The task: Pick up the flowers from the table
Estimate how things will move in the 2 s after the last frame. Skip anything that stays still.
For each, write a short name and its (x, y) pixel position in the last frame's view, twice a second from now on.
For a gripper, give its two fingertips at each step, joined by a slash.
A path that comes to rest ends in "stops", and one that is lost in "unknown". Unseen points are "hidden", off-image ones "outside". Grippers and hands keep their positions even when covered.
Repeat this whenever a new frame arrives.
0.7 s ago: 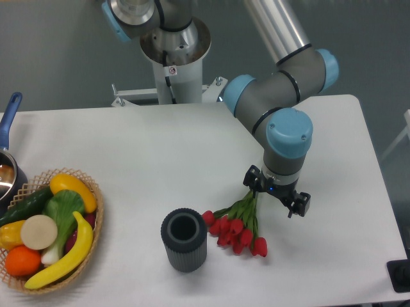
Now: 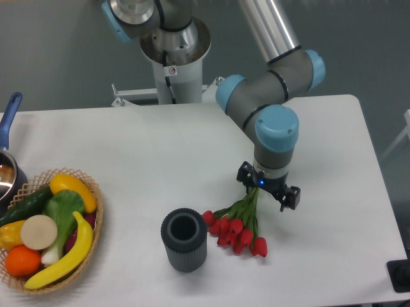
gripper: (281, 209)/(250, 192) (279, 198)/(248, 183) (261, 210)/(233, 192) (242, 212)/(232, 205) (244, 208)/(244, 208)

